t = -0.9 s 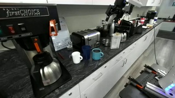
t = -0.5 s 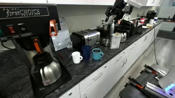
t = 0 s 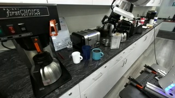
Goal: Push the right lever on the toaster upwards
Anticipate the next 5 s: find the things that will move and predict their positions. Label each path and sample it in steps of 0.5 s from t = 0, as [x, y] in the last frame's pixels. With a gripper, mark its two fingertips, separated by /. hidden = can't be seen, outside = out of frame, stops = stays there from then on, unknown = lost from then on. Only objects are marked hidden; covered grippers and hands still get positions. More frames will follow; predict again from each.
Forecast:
gripper: [112, 32]/[103, 29] [112, 32]/[103, 28] [113, 34]/[104, 31] [112, 41]/[104, 37] [111, 42]/[103, 38] [111, 42]/[104, 38] [110, 44]/[102, 40] [108, 46]/[101, 42] [108, 46]/[101, 41] [106, 45]/[101, 42] [104, 44]/[103, 43]

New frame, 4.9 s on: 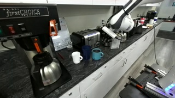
black toaster lever: [97, 41] [97, 41] [97, 41] [97, 41] [97, 41] [97, 40] [97, 39] [97, 36] stops
gripper: [104, 44]/[102, 43] [102, 44]/[102, 44] [100, 44]/[100, 44] [99, 44]/[99, 44] [99, 44]/[99, 44] [99, 44]/[99, 44] [99, 41]/[99, 41] [99, 38]/[99, 38] [99, 34]/[99, 34] [103, 30]/[100, 27] [117, 31]/[111, 25]

